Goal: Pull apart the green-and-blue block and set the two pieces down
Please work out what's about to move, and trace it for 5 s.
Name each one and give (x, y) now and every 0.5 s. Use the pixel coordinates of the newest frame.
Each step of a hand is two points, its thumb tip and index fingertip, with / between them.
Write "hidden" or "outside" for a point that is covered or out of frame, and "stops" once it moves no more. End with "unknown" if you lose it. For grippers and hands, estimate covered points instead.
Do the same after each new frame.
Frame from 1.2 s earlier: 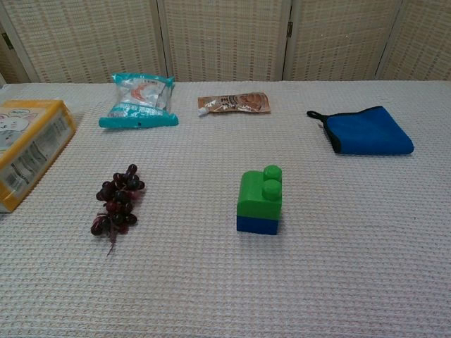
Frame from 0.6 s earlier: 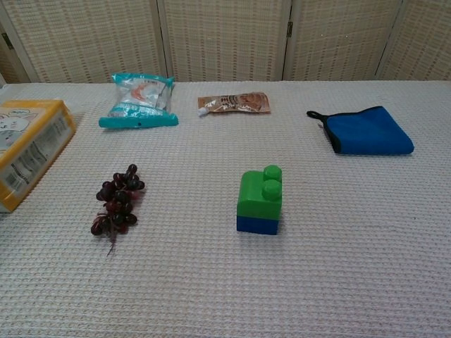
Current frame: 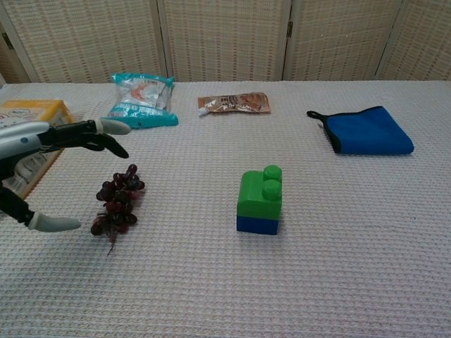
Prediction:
green toy block: (260, 194) (260, 194) (260, 194) (260, 194) (260, 194) (258, 188) (255, 181) (242, 133) (217, 101) (213, 98) (216, 101)
blue toy block: (259, 211) (259, 211) (259, 211) (259, 211) (259, 211) (256, 205) (254, 199) (247, 158) (227, 129) (224, 126) (226, 129)
left robot hand: (79, 224)/(130, 130) (167, 198)/(196, 117) (206, 214)/(229, 139) (234, 221)/(250, 148) (238, 215)/(249, 143) (240, 208)/(247, 150) (242, 200)/(245, 161) (225, 156)/(225, 115) (197, 127)/(198, 83) (194, 124)/(195, 80) (196, 128)/(197, 84)
right robot hand: outside outside outside outside outside outside outside outside (422, 155)/(369, 100) (318, 150)/(276, 104) (280, 140)/(241, 85)

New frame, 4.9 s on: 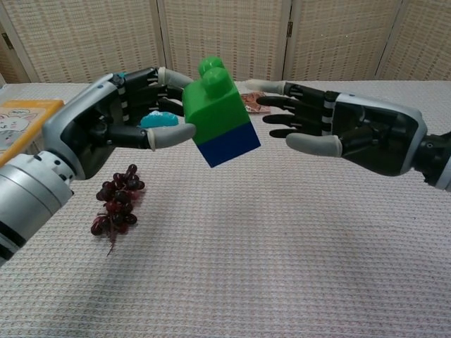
green toy block: (215, 104) (218, 92) (222, 95) (222, 94) (204, 68) (163, 151) (157, 189) (160, 198) stops
blue toy block: (225, 131) (229, 122) (233, 126) (235, 130) (260, 143) (362, 146) (392, 171) (371, 166) (358, 160) stops
left robot hand: (195, 130)/(197, 86) (197, 120)/(199, 75) (201, 122)/(203, 78) (201, 120)/(203, 77) (183, 93)/(185, 51) (144, 173)/(152, 130) (141, 209)/(149, 168) (146, 203)/(152, 143) (104, 186)/(120, 104) outside outside
right robot hand: (287, 139)/(245, 84) (252, 144)/(227, 92) (242, 146)/(231, 104) (244, 148)/(234, 107) (271, 164)/(255, 120) (374, 166)/(353, 122) (405, 190)/(381, 147) (414, 179)/(373, 131) (438, 139)/(409, 84) outside outside

